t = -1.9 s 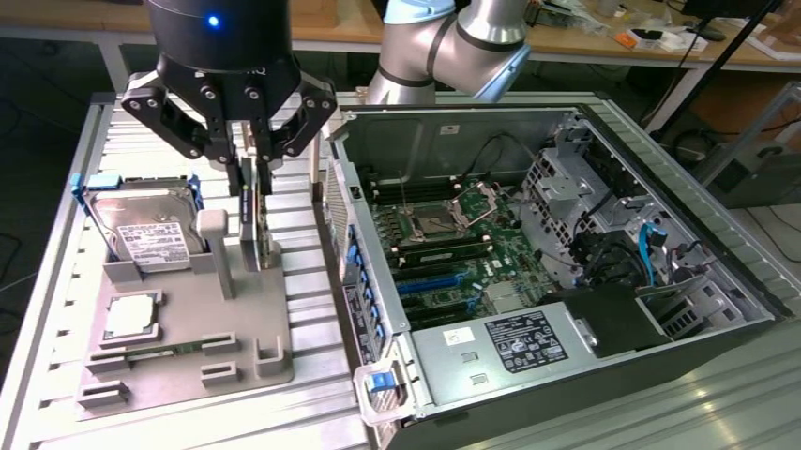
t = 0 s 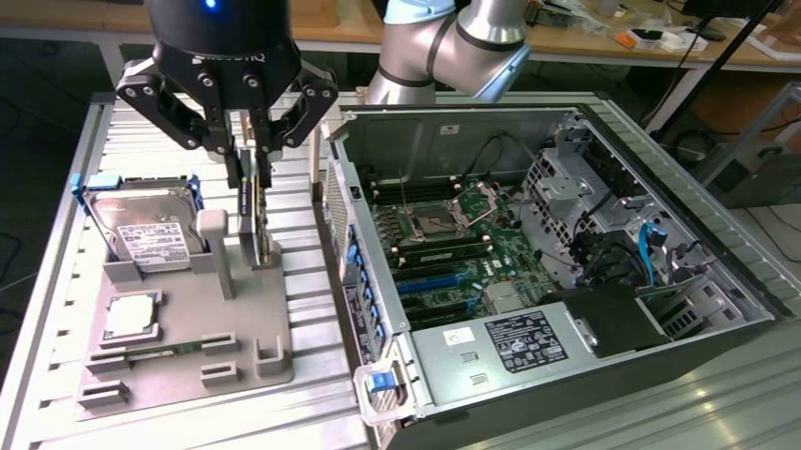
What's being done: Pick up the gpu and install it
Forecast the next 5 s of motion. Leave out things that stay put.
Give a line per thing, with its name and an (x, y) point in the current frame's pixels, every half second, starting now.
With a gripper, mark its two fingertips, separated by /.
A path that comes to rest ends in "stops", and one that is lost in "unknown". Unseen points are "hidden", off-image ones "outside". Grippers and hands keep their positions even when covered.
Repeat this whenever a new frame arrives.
graphics card: (253, 195) (253, 194) (253, 193) (253, 191) (253, 190) (253, 188) (253, 188) (253, 188) (261, 187) (267, 186) (271, 186)
gripper: (262, 178)/(240, 179) (262, 177)/(240, 178) (262, 176)/(239, 177) (262, 174)/(239, 175) (262, 173)/(239, 174) (262, 172)/(239, 173) (261, 171)/(239, 172) (261, 171)/(239, 172) (270, 170)/(248, 171) (276, 170)/(253, 171) (279, 170)/(257, 171)

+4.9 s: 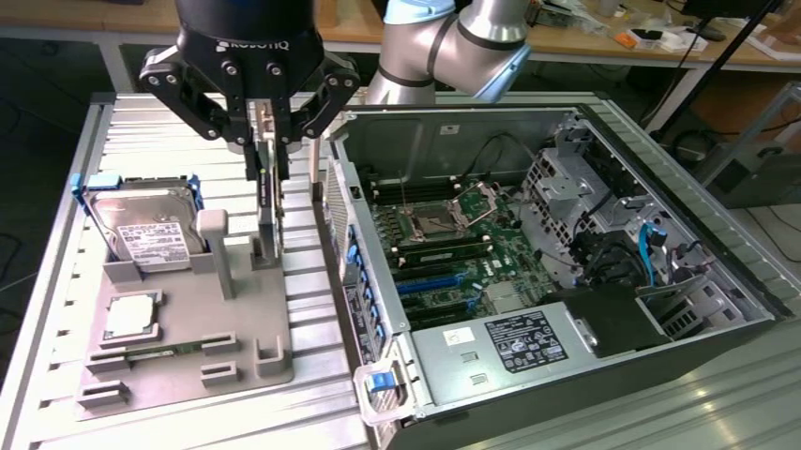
graphics card: (270, 186) (273, 185) (277, 185) (281, 184) (284, 184) (287, 184) (291, 183) (295, 183) (299, 183) (302, 182) (306, 181)
gripper: (279, 170)/(257, 171) (282, 170)/(260, 171) (286, 170)/(264, 170) (289, 169)/(267, 170) (293, 169)/(271, 170) (297, 169)/(275, 170) (300, 169)/(279, 169) (304, 168)/(282, 169) (308, 168)/(287, 169) (312, 168)/(290, 169) (315, 168)/(294, 169)

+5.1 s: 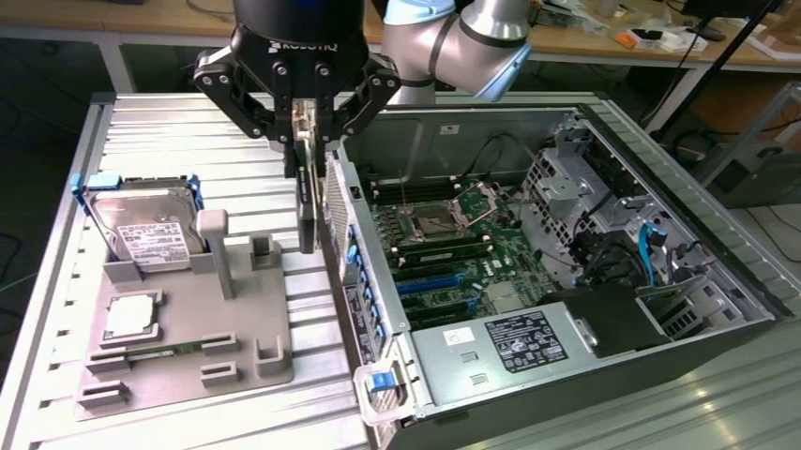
graphics card: (307, 181) (310, 181) (314, 181) (317, 180) (321, 180) (326, 180) (330, 179) (335, 179) (338, 179) (343, 178) (348, 178)
gripper: (315, 168)/(294, 168) (318, 168)/(297, 168) (322, 167)/(301, 168) (325, 167)/(304, 168) (328, 167)/(308, 168) (333, 166)/(312, 167) (337, 166)/(317, 167) (341, 166)/(321, 167) (345, 166)/(325, 166) (349, 165)/(328, 166) (354, 165)/(334, 166)

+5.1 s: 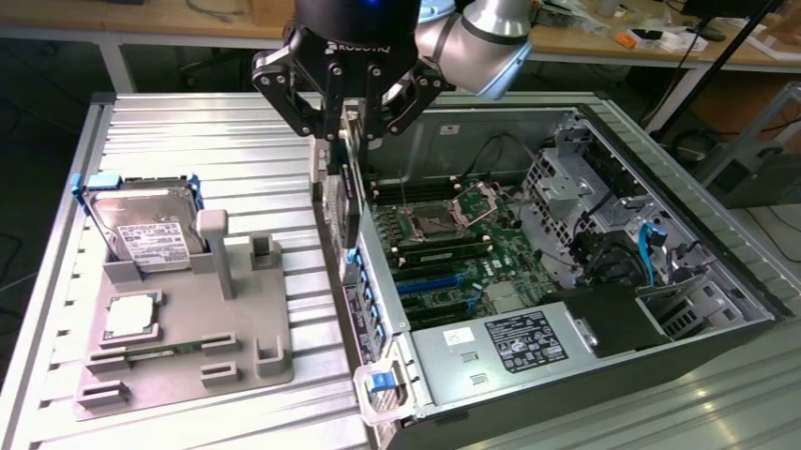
graphics card: (349, 177) (357, 177) (360, 176) (367, 176) (373, 175) (378, 175) (383, 175) (387, 175) (394, 175) (402, 175) (410, 174)
gripper: (356, 165)/(336, 166) (361, 165)/(341, 165) (366, 164)/(347, 165) (372, 164)/(353, 165) (378, 164)/(358, 164) (383, 163)/(364, 164) (388, 163)/(369, 164) (392, 163)/(373, 163) (395, 162)/(376, 163) (406, 162)/(387, 162) (418, 161)/(400, 161)

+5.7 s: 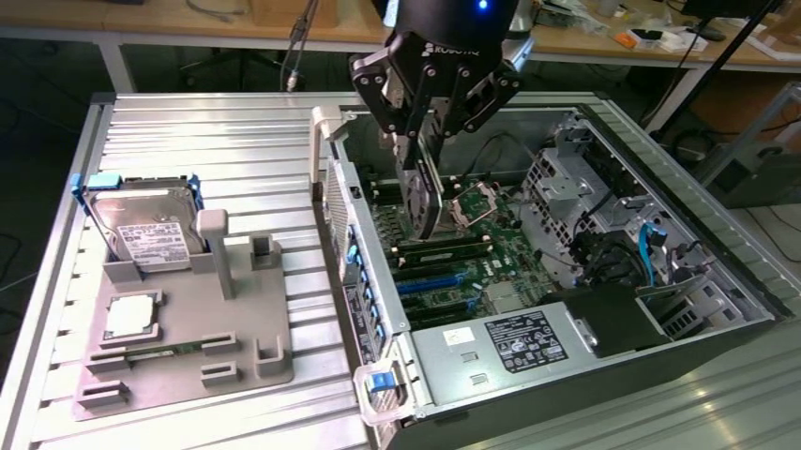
graphics card: (421, 174) (425, 173) (429, 173) (433, 173) (437, 172) (440, 172) (443, 171) (446, 171) (449, 171) stops
gripper: (427, 160)/(409, 161) (431, 160)/(413, 161) (435, 160)/(417, 160) (439, 160)/(421, 160) (442, 159)/(425, 160) (445, 159)/(428, 160) (448, 159)/(431, 160) (450, 159)/(433, 159) (453, 159)/(436, 159) (457, 158)/(439, 159) (460, 158)/(443, 159)

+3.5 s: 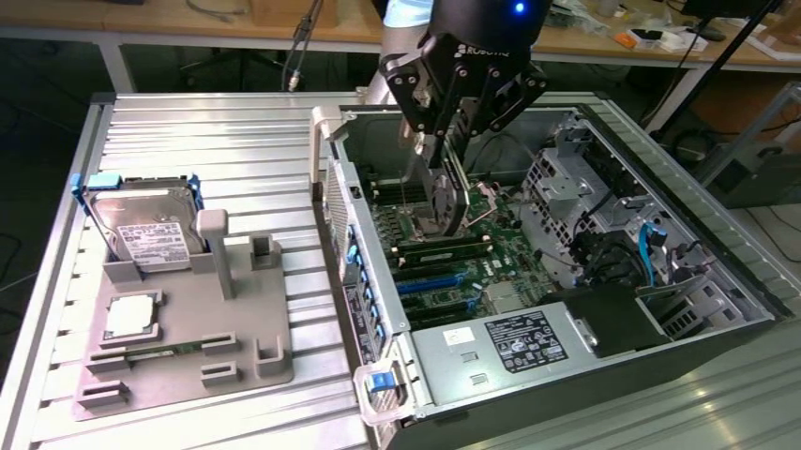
graphics card: (446, 171) (449, 171) (452, 171) (455, 170) (458, 170) (461, 170) (464, 169) (467, 169) (471, 169) stops
gripper: (450, 159)/(433, 159) (453, 159)/(436, 159) (457, 158)/(439, 159) (460, 158)/(443, 159) (463, 158)/(446, 159) (466, 158)/(449, 158) (469, 158)/(452, 158) (472, 157)/(455, 158) (475, 157)/(458, 158) stops

